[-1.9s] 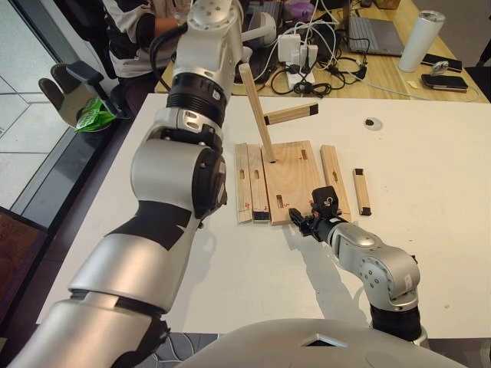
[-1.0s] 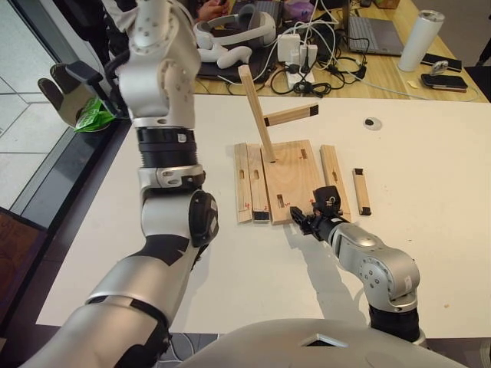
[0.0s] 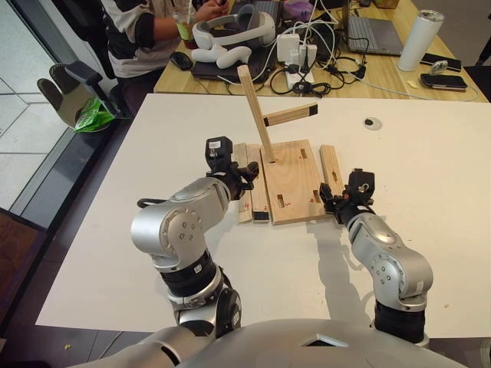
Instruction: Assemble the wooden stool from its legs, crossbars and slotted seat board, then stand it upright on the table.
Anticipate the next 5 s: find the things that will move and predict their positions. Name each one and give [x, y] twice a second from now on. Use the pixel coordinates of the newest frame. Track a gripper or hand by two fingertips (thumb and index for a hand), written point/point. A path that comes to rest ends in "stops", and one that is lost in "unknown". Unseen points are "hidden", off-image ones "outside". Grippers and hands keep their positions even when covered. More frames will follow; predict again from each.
wooden stool leg: [257, 113] [257, 113] [257, 113] [257, 113] [261, 113] [265, 112] [267, 112] stops
wooden crossbar with black ends: [291, 114] [291, 114] [291, 114] [291, 114] [295, 115] [298, 115] [301, 115] stops
wooden leg with black tip: [258, 182] [258, 182] [250, 182] [243, 181] [246, 180] [248, 180] [217, 123] [163, 30] [283, 13] [338, 30] [339, 35]
wooden leg marked 4: [243, 182] [243, 182] [236, 182] [229, 181] [228, 181] [227, 181] [225, 181] [222, 180] [222, 180] hidden hidden
left gripper: [227, 163]/[255, 163] [250, 186]/[275, 189] [238, 186]/[262, 188] [226, 185]/[249, 187] [230, 189]/[251, 192] [234, 193]/[252, 196] [203, 135]/[223, 137] [149, 37]/[174, 36] [250, 29]/[283, 49] [289, 55]/[314, 82] [290, 61]/[313, 90]
right gripper: [322, 184]/[349, 185] [325, 170]/[351, 172] [322, 163]/[349, 165] [320, 156]/[347, 158] [320, 155]/[346, 158] [320, 155]/[346, 157] [321, 145]/[347, 148] [323, 128]/[347, 132] [407, 0]/[447, 0] [390, 0]/[420, 0] [390, 0]/[414, 0]

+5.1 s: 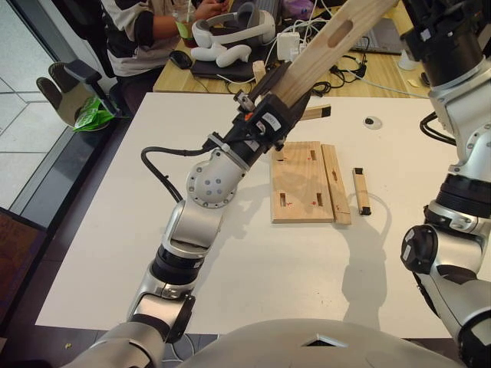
slotted wooden seat board: [302, 182] [302, 182] [302, 182] [299, 182] [297, 183] [302, 182] [315, 180] [317, 184] [313, 187] [305, 191] [294, 196]
wooden stool leg: [269, 111] [269, 111] [269, 111] [265, 112] [261, 113] [265, 113] [280, 112] [278, 117] [270, 125] [261, 127] [252, 127]
wooden crossbar with black ends: [303, 114] [303, 114] [303, 114] [299, 115] [295, 115] [299, 115] [314, 112] [311, 115] [302, 120] [295, 123] [288, 127]
wooden leg with black tip: [338, 36] [359, 28] [430, 83] [399, 96] [368, 109] [351, 115] [357, 108] [350, 107] [337, 107] [328, 111] [321, 117]
wooden leg marked 3: [336, 184] [336, 184] [336, 184] [336, 184] [336, 184] [341, 183] [352, 182] [356, 181] stops
wooden crossbar with black ends: [362, 192] [362, 192] [362, 192] [362, 192] [362, 192] [364, 191] [370, 190] stops
left gripper: [288, 61]/[311, 90] [293, 97]/[312, 127] [297, 125]/[312, 151] [294, 131]/[310, 155] [292, 136]/[308, 159] [277, 134]/[296, 152] [245, 120]/[271, 128] [230, 100]/[260, 102] [219, 84]/[251, 85] [193, 69]/[227, 70] [166, 57]/[203, 55]
right gripper: [391, 0]/[414, 0] [410, 0]/[430, 0] [470, 54]/[485, 55] [433, 65]/[449, 68] [397, 77]/[412, 82] [375, 81]/[390, 86] [374, 72]/[390, 77] [361, 69]/[378, 73] [338, 67]/[358, 69] [326, 72]/[346, 72] [316, 86]/[335, 81]
human hand on the left: [218, 0]/[228, 5] [218, 0]/[228, 5] [218, 0]/[228, 5] [218, 0]/[228, 5] [218, 0]/[228, 5] [217, 1]/[227, 6] [214, 4]/[223, 9] [207, 4]/[215, 10] [200, 4]/[209, 8] [200, 6]/[208, 10] [195, 16]/[203, 23]

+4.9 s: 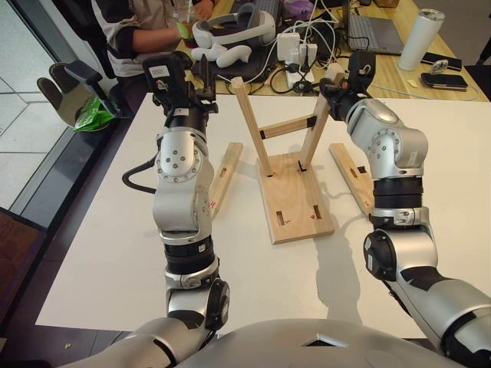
slotted wooden seat board: [294, 196] [294, 196] [294, 196] [298, 195] [302, 194] stops
wooden stool leg: [252, 127] [253, 127] [253, 127] [254, 130] [255, 133] stops
wooden leg with black tip: [321, 117] [321, 117] [322, 117] [319, 115] [315, 112] [311, 110] stops
left gripper: [167, 56]/[204, 54] [161, 59]/[198, 57] [155, 62]/[192, 59] [198, 93]/[231, 96] [255, 130]/[282, 143] [311, 168]/[333, 190] [323, 188]/[335, 211] [324, 202]/[324, 226] [323, 205]/[321, 229] stops
right gripper: [322, 81]/[341, 77] [293, 109]/[313, 97] [264, 137]/[285, 117] [274, 143]/[293, 119] [293, 144]/[309, 117] [313, 145]/[326, 115] [292, 117]/[311, 95] [262, 81]/[288, 70] [256, 83]/[284, 74] [253, 79]/[283, 70] [256, 87]/[285, 79]
human hand on the left: [201, 7]/[209, 14] [172, 54]/[178, 62] [144, 102]/[147, 109] [125, 109]/[127, 116] [109, 105]/[108, 113] [93, 102]/[90, 110] [91, 102]/[88, 110] stops

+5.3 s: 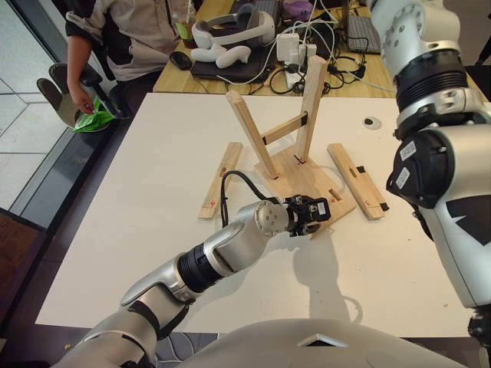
slotted wooden seat board: [304, 192] [300, 202] [297, 213] [297, 216] [296, 215] [295, 212] [292, 211] [290, 206] [289, 192] [294, 180] [294, 180]
wooden stool leg: [253, 136] [255, 139] [257, 142] [258, 143] [257, 142] [254, 139] [252, 138] [251, 134] [253, 121] [260, 110] [259, 110]
wooden crossbar with black ends: [285, 128] [289, 137] [293, 146] [294, 150] [293, 148] [290, 145] [288, 144] [286, 140] [287, 128] [292, 116] [292, 116]
wooden leg with black tip: [311, 109] [319, 122] [328, 136] [330, 141] [328, 140] [326, 136] [323, 134] [321, 130] [320, 119] [325, 107] [324, 107]
left gripper: [322, 203]/[321, 227] [303, 216]/[303, 241] [283, 230]/[285, 255] [279, 233]/[281, 258] [278, 231]/[280, 257] [274, 225]/[279, 249] [234, 176]/[254, 194] [224, 195]/[239, 215] [231, 190]/[248, 209] [249, 180]/[270, 195] [273, 177]/[296, 189]
right gripper: outside outside [309, 48]/[343, 45] outside [308, 116]/[338, 115] [270, 57]/[304, 38] [317, 208]/[323, 179] [307, 252]/[302, 219] [286, 192]/[294, 163] [325, 152]/[347, 133] [377, 182]/[402, 179]
human hand on the left: [92, 106]/[90, 113] [92, 105]/[90, 113] [93, 105]/[90, 113] [94, 106]/[92, 113] [94, 106]/[92, 113] [95, 105]/[93, 113] [91, 108]/[89, 115] [92, 108]/[89, 116] [93, 108]/[90, 116] [96, 98]/[94, 106] [141, 52]/[143, 59]

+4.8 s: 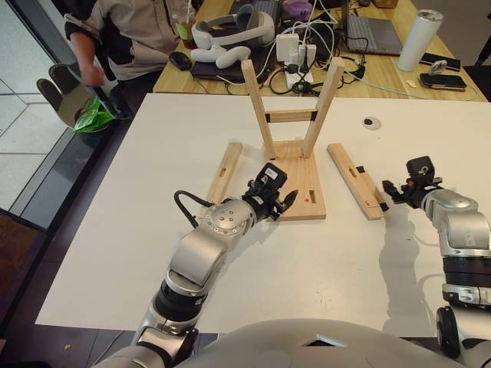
wooden leg marked 3: [356, 181] [345, 182] stops
wooden crossbar with black ends: [372, 189] [372, 189] [372, 189] [369, 131] [352, 111] [324, 137] [314, 144] [308, 146] [303, 148] [300, 146] [297, 143]
left gripper: [275, 178]/[298, 190] [271, 176]/[294, 188] [269, 173]/[292, 185] [277, 154]/[302, 163] [295, 141]/[313, 146] [315, 134]/[332, 137] [315, 128]/[341, 132] [308, 132]/[328, 137] [301, 136]/[315, 142] [296, 135]/[309, 140] [292, 133]/[304, 137]
right gripper: [384, 181]/[409, 179] [367, 185]/[390, 179] [367, 196]/[386, 187] [366, 145]/[382, 136] [347, 128]/[361, 117] [318, 153]/[330, 140] [311, 160]/[323, 149] [306, 162]/[318, 151] [302, 164]/[313, 153] [320, 177]/[334, 167] [343, 193]/[362, 184]
human hand on the left: [103, 76]/[101, 85] [197, 15]/[206, 19] [193, 28]/[203, 23] stops

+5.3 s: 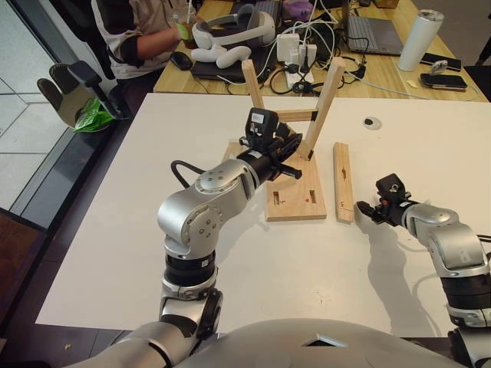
slotted wooden seat board: [294, 180] [289, 180] [284, 181] [279, 181] stops
wooden stool leg: [259, 110] [263, 107] [266, 103] [270, 100] stops
wooden leg with black tip: [324, 107] [326, 111] [327, 114] [329, 118] stops
wooden leg marked 3: [344, 182] [332, 185] [321, 189] [310, 192] [311, 195] [312, 198] stops
wooden crossbar with black ends: [296, 141] [295, 141] [293, 140] [292, 140] [296, 151] [300, 162] [303, 171] [304, 176] [294, 171] [298, 171] [305, 174]
left gripper: [289, 131]/[302, 136] [287, 129]/[300, 134] [286, 127]/[298, 132] [284, 124]/[296, 130] [289, 136]/[301, 141] [294, 148]/[306, 153] [298, 158]/[309, 163] [299, 164]/[310, 169] [291, 161]/[302, 165] [295, 160]/[306, 164] [302, 163]/[313, 167]
right gripper: [357, 202]/[379, 194] [338, 199]/[357, 190] [318, 196]/[336, 186] [298, 193]/[314, 182] [297, 159]/[321, 147] [295, 125]/[327, 113] [314, 78]/[356, 68] [364, 11]/[416, 9] [382, 152]/[419, 149] [383, 214]/[421, 208] [380, 200]/[415, 196]

